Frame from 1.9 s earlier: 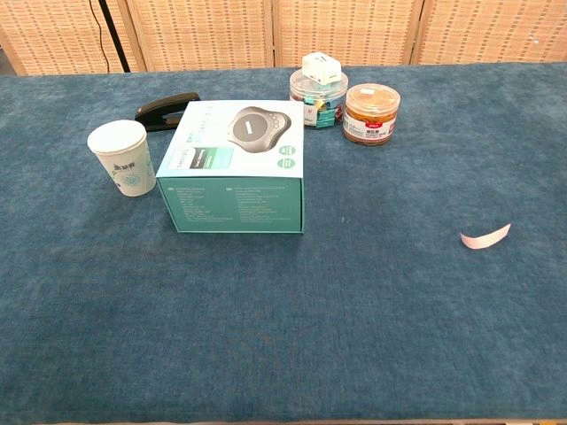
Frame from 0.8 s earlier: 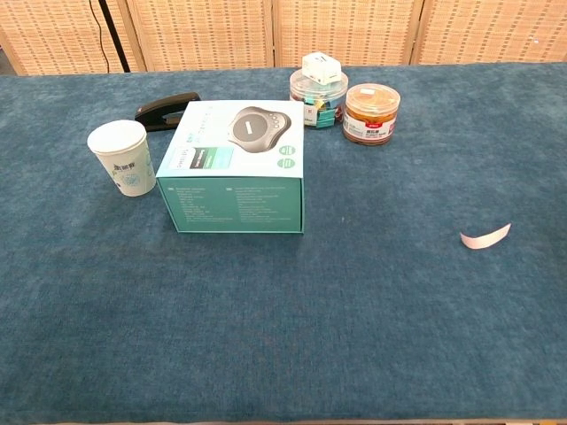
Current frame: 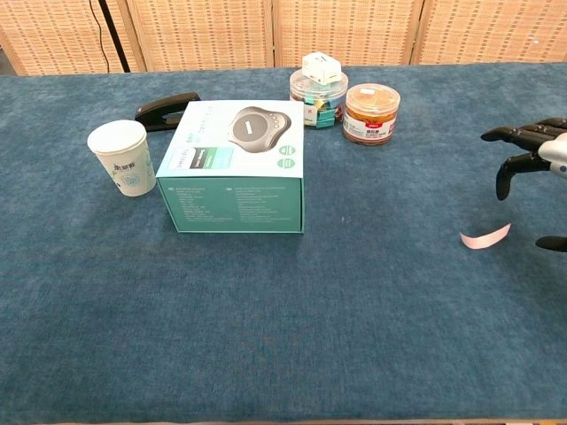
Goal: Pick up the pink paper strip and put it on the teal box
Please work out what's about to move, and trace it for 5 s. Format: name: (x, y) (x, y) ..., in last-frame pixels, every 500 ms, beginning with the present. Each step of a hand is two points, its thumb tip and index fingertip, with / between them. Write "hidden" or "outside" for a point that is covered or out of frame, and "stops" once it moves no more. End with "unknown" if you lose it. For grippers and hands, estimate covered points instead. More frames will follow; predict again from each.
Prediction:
pink paper strip: (485, 240) (485, 240) (485, 240) (485, 240) (485, 240) (485, 240) (486, 238) (485, 210) (442, 157) (373, 118) (300, 105)
right robot hand: (537, 243)/(501, 198) (514, 245)/(492, 217) (504, 240)/(488, 222) (499, 240)/(490, 227) (499, 238)/(494, 230) (499, 237)/(497, 231) (499, 237)/(499, 233) (500, 210)/(501, 204) (459, 155)/(459, 149) (393, 114)/(393, 108) (322, 98)/(322, 92)

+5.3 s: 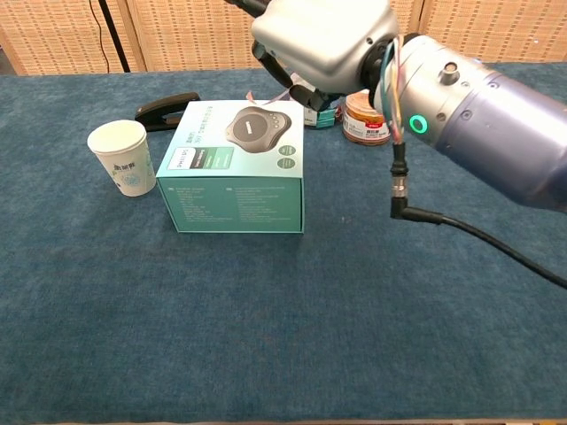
pink paper strip: (268, 101) (245, 121) (254, 141) (257, 142) (260, 142) stops
left robot hand: outside outside outside outside outside outside outside outside (23, 112)/(55, 45) (122, 117)/(139, 66) (229, 142)/(225, 100)
right robot hand: (291, 91)/(291, 86) (265, 114)/(264, 107) (264, 138)/(265, 128) (268, 142)/(231, 86) (379, 114)/(370, 47) (517, 79)/(554, 13) outside outside outside outside outside

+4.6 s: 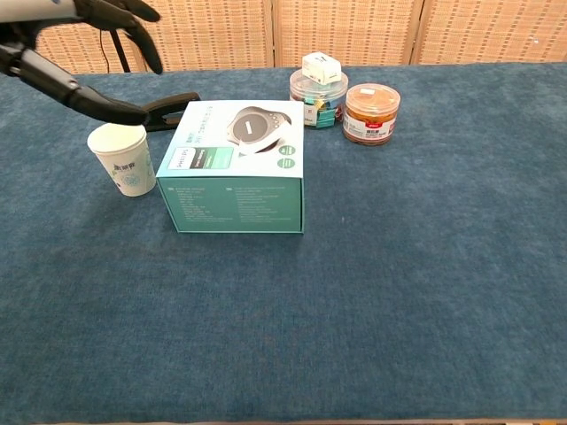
left robot hand: (147, 118)/(159, 72) (250, 148)/(241, 107) (256, 166)/(245, 127) (258, 175)/(245, 135) (258, 183)/(245, 143) (251, 186)/(239, 146) (255, 191)/(243, 150) (254, 192)/(242, 152) (242, 188)/(231, 149) (247, 191)/(236, 153) (249, 192)/(238, 154)

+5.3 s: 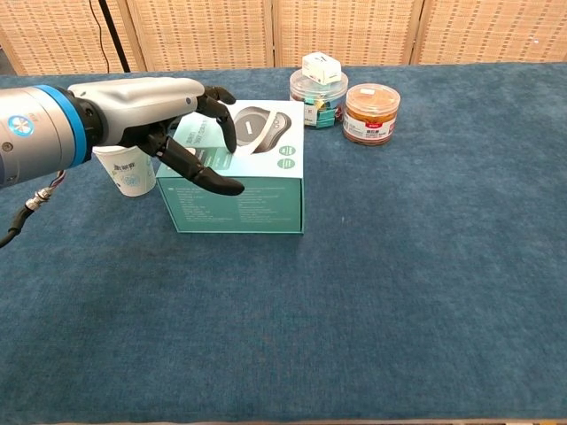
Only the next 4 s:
left robot hand: (243, 189)/(232, 151) (244, 184)/(234, 147) (249, 190)/(239, 152) (246, 188)/(237, 151) (240, 184)/(230, 148) (247, 186)/(236, 149) (259, 191)/(247, 151) (245, 174)/(234, 135) (100, 135)/(128, 11)

